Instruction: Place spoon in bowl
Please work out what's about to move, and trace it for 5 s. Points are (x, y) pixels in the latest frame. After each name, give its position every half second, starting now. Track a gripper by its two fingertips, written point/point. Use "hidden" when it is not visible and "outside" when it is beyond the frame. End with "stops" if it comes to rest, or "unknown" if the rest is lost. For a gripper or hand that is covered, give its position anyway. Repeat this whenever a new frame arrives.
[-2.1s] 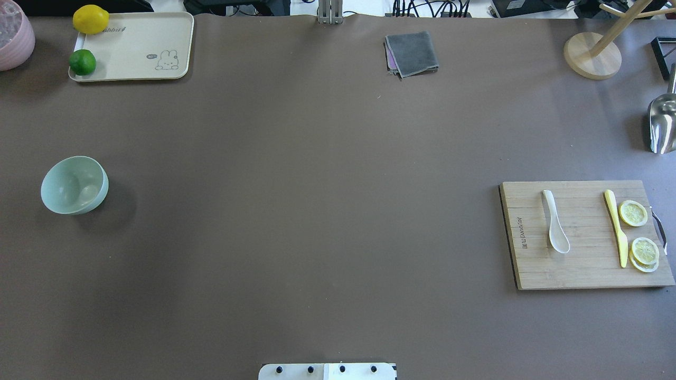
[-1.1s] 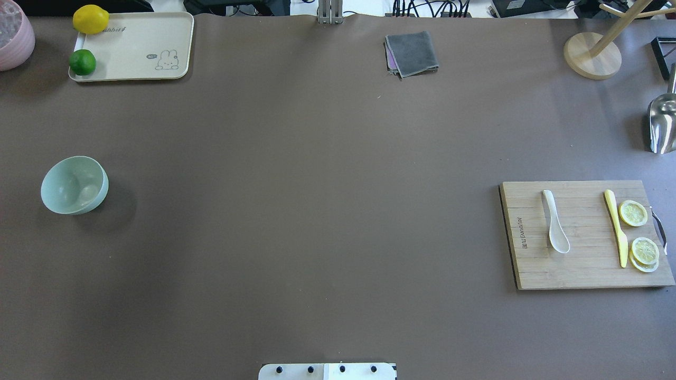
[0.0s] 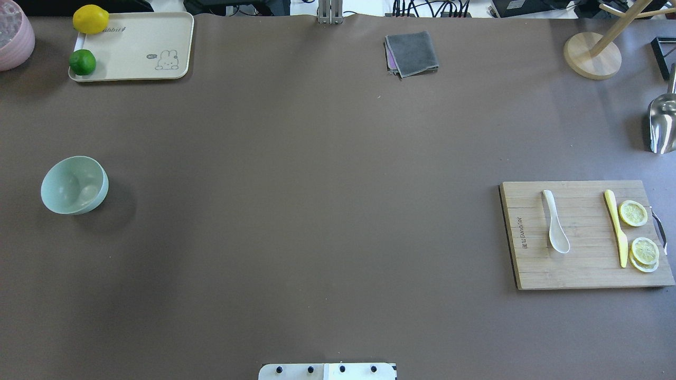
pale green bowl: (75, 185) (75, 185) (75, 185) (75, 185) (81, 180) (93, 176) (177, 174) (261, 171) (297, 182) (327, 194) (334, 195)
robot's left gripper: outside outside outside/(21, 157) (20, 160)/(54, 167) (44, 171)/(65, 175) (62, 168)/(64, 168) (122, 147)/(124, 147) (232, 173)/(233, 173) (287, 194)/(288, 194) (300, 202)/(301, 201) (303, 201)/(305, 201)
robot's right gripper: outside outside outside outside outside outside outside (612, 141)/(651, 139) (549, 178)/(588, 174) (539, 197)/(578, 194) (540, 203)/(578, 201)

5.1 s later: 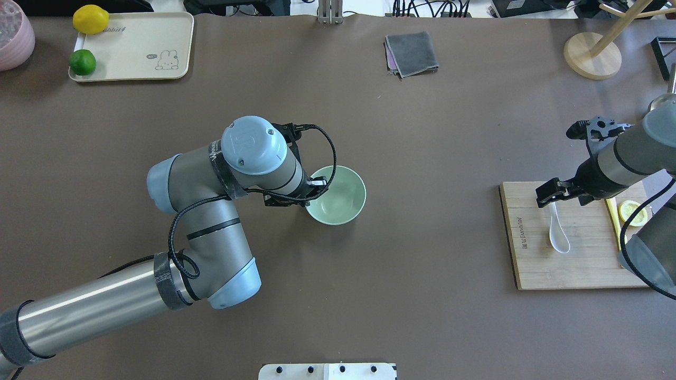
white soup spoon: (556, 224) (556, 224) (556, 224) (556, 224) (540, 215) (447, 188) (376, 186) (335, 187) stops
robot's left gripper: (304, 201)/(306, 201) (297, 191)/(321, 185) (268, 170)/(310, 156) (257, 165)/(299, 150) (230, 156)/(273, 140) (116, 159)/(161, 155) (87, 160)/(131, 161) (92, 158)/(135, 159) (86, 158)/(129, 160) (56, 169)/(98, 172) outside
robot's right gripper: (540, 203)/(578, 201) (538, 204)/(576, 203) (536, 213)/(569, 213) (543, 216)/(559, 216) (534, 209)/(541, 209) (438, 177)/(446, 178) (348, 164)/(355, 166) (327, 172)/(348, 178) (378, 146)/(418, 157) (503, 114)/(543, 122) (613, 120)/(653, 119)

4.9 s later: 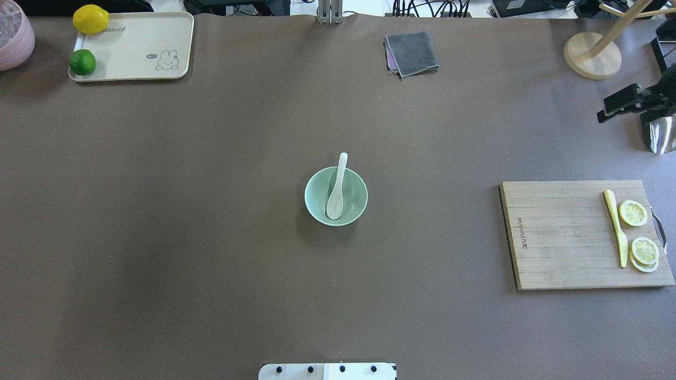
robot's right gripper: (601, 118)/(642, 119) outside outside outside outside outside outside outside outside outside outside

